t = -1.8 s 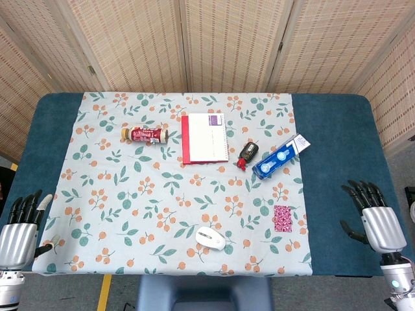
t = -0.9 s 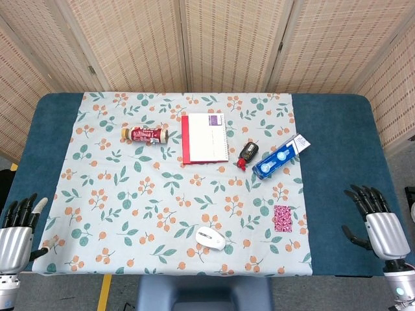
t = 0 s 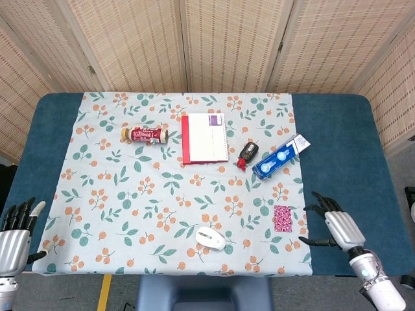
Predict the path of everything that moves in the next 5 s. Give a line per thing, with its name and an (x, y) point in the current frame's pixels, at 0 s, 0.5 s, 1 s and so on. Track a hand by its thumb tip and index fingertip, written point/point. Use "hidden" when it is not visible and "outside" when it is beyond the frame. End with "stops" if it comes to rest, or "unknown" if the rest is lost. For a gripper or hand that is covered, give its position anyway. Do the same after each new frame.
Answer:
pink patterned playing card: (283, 218) (283, 218) (283, 218) (269, 218) (257, 218) stops
pink patterned playing card: (283, 218) (283, 218) (283, 218) (278, 218) (274, 218) (276, 217) (275, 218) (273, 222) (272, 235) (268, 239) (272, 246)
right robot hand: (299, 238)/(304, 209) (286, 240)/(290, 215) (280, 241)/(285, 216) (268, 241)/(271, 216) (257, 242)/(260, 216) (265, 239)/(268, 213) (274, 236)/(278, 212) (272, 244)/(276, 217) (274, 257)/(276, 229) (266, 262)/(264, 234) (271, 270)/(267, 241)

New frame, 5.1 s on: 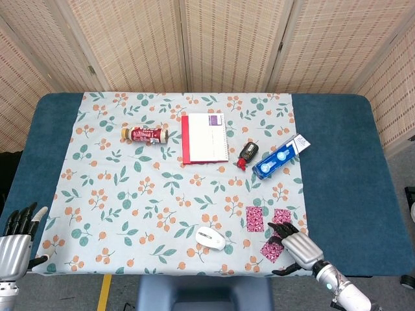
pink patterned playing card: (282, 222) (282, 222) (282, 222) (282, 222) (282, 222) (282, 219) (282, 219) (283, 218) (274, 218) (262, 218) (255, 218)
right robot hand: (272, 272)/(268, 243) (282, 254)/(279, 226) (287, 241)/(286, 214) (286, 236)/(286, 210) (284, 236)/(284, 209) (282, 234)/(282, 207) (283, 233)/(282, 207) (284, 232)/(284, 207) (276, 232)/(275, 206) (264, 231)/(262, 205) (256, 231)/(254, 205)

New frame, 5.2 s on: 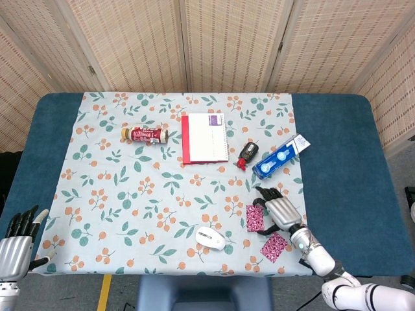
pink patterned playing card: (274, 247) (274, 247) (274, 247) (274, 247) (274, 247) (274, 246) (278, 240) stops
right robot hand: (257, 232)/(254, 205) (257, 234)/(253, 206) (259, 240)/(253, 209) (257, 253)/(247, 222) (259, 257)/(248, 227) (263, 257)/(254, 227) (275, 253)/(266, 222) (280, 255)/(271, 224) (281, 255)/(273, 224) stops

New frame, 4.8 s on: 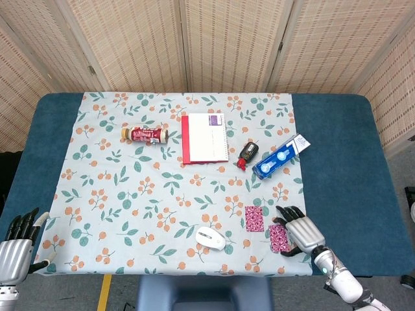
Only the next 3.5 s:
pink patterned playing card: (279, 238) (279, 239) (275, 233) (260, 223) (255, 220) stops
right robot hand: (281, 253)/(274, 222) (281, 253)/(276, 225) (278, 246)/(274, 219) (262, 237)/(260, 211) (256, 233)/(254, 207) (256, 234)/(252, 207) (260, 231)/(255, 202) (292, 229)/(290, 197)

